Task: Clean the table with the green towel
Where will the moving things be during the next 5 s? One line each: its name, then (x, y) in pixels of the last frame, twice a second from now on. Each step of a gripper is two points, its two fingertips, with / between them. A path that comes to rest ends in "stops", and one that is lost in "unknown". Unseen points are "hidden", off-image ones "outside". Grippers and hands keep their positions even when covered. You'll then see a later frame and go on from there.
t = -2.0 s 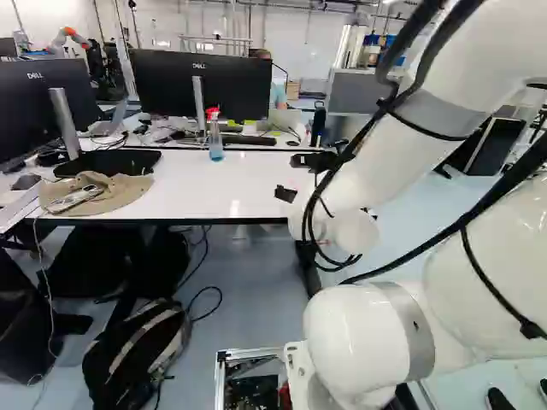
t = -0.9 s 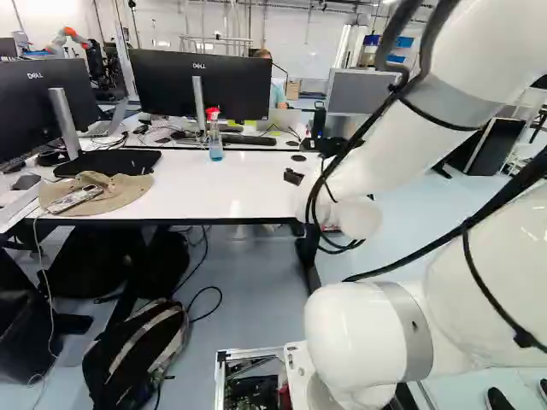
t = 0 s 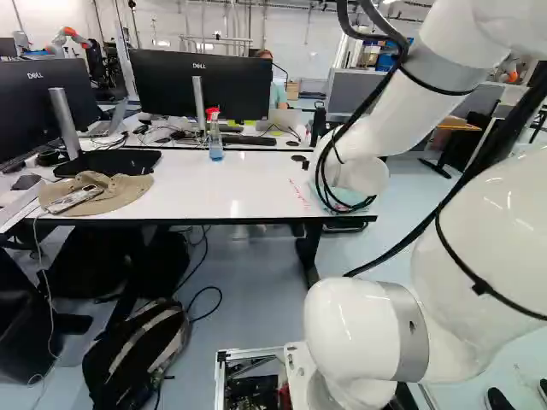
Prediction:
robot's right gripper: (309, 166)/(344, 169) (317, 173)/(352, 177) (324, 175)/(359, 180) (325, 173)/(359, 178) (321, 175)/(354, 181) (319, 183)/(352, 188) (318, 185)/(351, 190) (318, 185)/(351, 190) (318, 187)/(351, 192) (327, 190)/(340, 192) (332, 190)/(335, 191)

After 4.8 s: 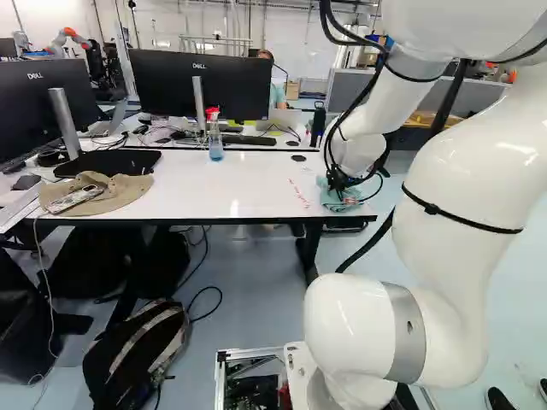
green towel: (338, 195) (337, 194) (333, 187) (324, 179) (312, 173) (303, 167) (297, 162) (297, 162) (297, 167) (297, 169) (297, 172)
robot's right gripper: (332, 191)/(335, 191) (333, 186)/(337, 186) (332, 176)/(336, 177) (322, 166)/(325, 166) (311, 161)/(314, 161) (300, 156)/(304, 156) (295, 152)/(298, 152) (296, 152)/(299, 152) (295, 159)/(298, 159) (295, 162)/(298, 162) (295, 167)/(298, 167)

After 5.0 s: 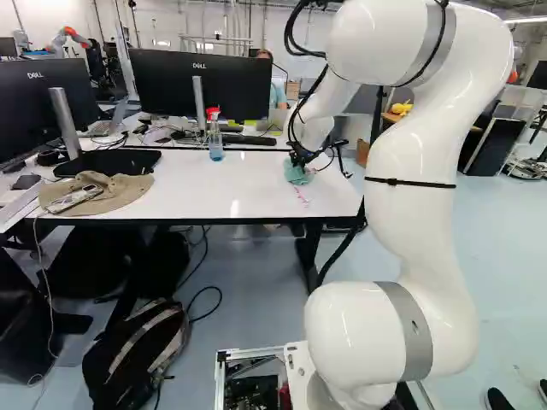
green towel: (297, 172) (297, 172) (297, 173) (297, 173) (298, 173) (302, 174) (313, 176) (320, 177) (320, 174) (312, 172) (311, 174)
robot's right gripper: (295, 167)/(298, 167) (295, 172)/(298, 172) (295, 172)/(298, 172) (295, 172)/(298, 172) (295, 170)/(298, 171) (298, 171)/(301, 171) (310, 174)/(313, 175) (320, 174)/(323, 175) (318, 170)/(321, 170) (307, 166)/(310, 167) (298, 167)/(301, 167)

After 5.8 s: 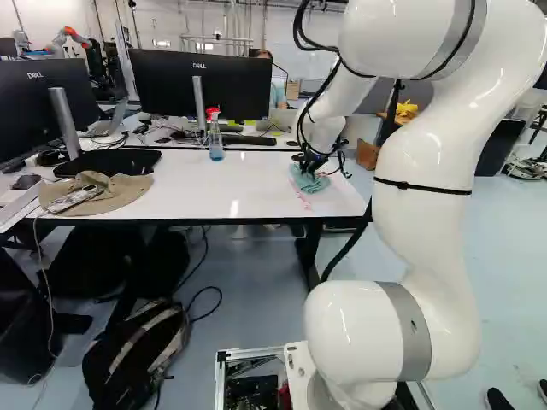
green towel: (309, 179) (319, 179) (324, 177) (318, 174) (310, 171) (307, 173) (304, 175) (308, 177) (315, 179) stops
robot's right gripper: (303, 174)/(306, 174) (314, 175)/(317, 175) (320, 172)/(323, 172) (314, 168)/(317, 168) (303, 164)/(306, 165) (295, 165)/(298, 165) (295, 169)/(298, 169) (303, 173)/(306, 174) (310, 173)/(314, 173) (312, 166)/(315, 166) (313, 163)/(317, 164)

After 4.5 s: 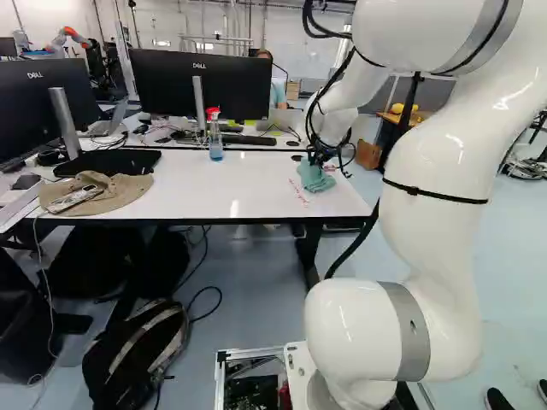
green towel: (315, 176) (315, 174) (318, 179) (321, 183) (322, 182) (322, 180) (320, 172) (316, 166) (313, 163) (310, 167) (309, 170)
robot's right gripper: (312, 166)/(315, 166) (313, 163)/(317, 164) (316, 167)/(319, 168) (319, 171)/(322, 172) (320, 174)/(324, 174) (321, 169)/(324, 169) (319, 160)/(323, 160) (316, 155)/(319, 155) (311, 151)/(314, 151) (309, 158)/(312, 158) (308, 164)/(311, 165)

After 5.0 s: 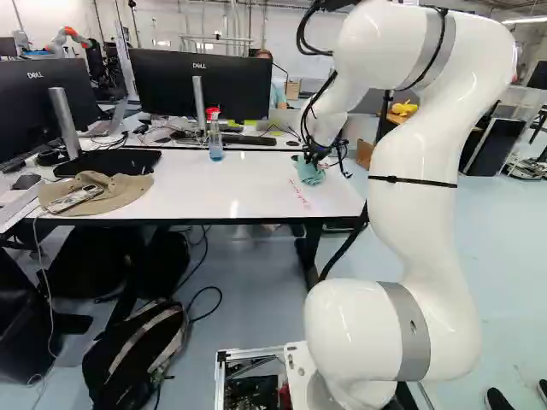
robot's right gripper: (308, 164)/(311, 165) (307, 166)/(310, 166) (307, 171)/(310, 171) (307, 168)/(310, 169) (305, 164)/(307, 164) (297, 164)/(300, 164) (296, 168)/(299, 168) (304, 172)/(307, 172) (313, 170)/(316, 171) (311, 166)/(314, 166) (302, 163)/(305, 163)

